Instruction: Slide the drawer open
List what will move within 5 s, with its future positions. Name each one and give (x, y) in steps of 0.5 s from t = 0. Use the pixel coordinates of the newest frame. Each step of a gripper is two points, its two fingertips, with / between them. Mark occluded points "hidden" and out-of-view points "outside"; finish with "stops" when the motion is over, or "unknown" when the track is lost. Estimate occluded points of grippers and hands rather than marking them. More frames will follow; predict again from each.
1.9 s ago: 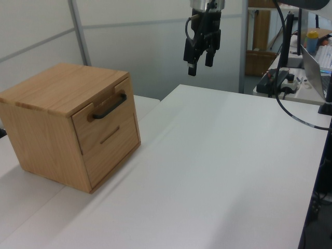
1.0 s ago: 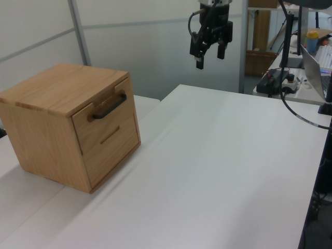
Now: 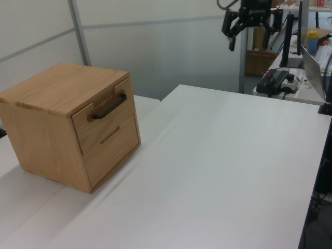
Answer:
wooden drawer with black handle: (81, 110) (81, 110) (81, 110) (81, 110) (81, 110) (81, 110) (81, 110) (81, 110) (83, 111) (91, 113) (91, 113)
gripper: (264, 48)/(233, 50) (261, 69)/(230, 62) (219, 88)/(194, 72) (176, 98)/(157, 78) (145, 110)/(127, 91) (124, 118)/(107, 99) (115, 113)/(105, 101) (112, 111)/(109, 108) (114, 111)/(110, 108) (127, 107)/(123, 104) (139, 97)/(137, 96)

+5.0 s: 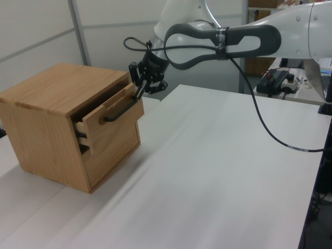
wooden drawer with black handle: (91, 113) (91, 113) (91, 113) (93, 113) (95, 114) (102, 116) (121, 120) (134, 124) stops
gripper: (139, 97)/(137, 96) (143, 109)/(130, 101) (144, 114)/(124, 101) (141, 118)/(126, 110) (135, 112)/(130, 109) (138, 112)/(134, 110) (165, 116)/(161, 115) (185, 115)/(180, 115) (186, 100)/(179, 98) (192, 76)/(170, 72) (192, 70)/(167, 72)

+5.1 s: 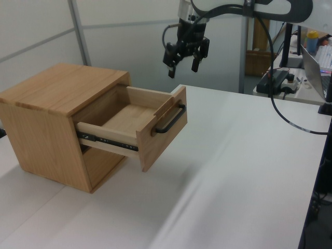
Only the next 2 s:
gripper: (193, 71)/(171, 76) (203, 82)/(191, 95) (198, 89)/(187, 104) (199, 91)/(188, 106) (201, 94)/(189, 107)

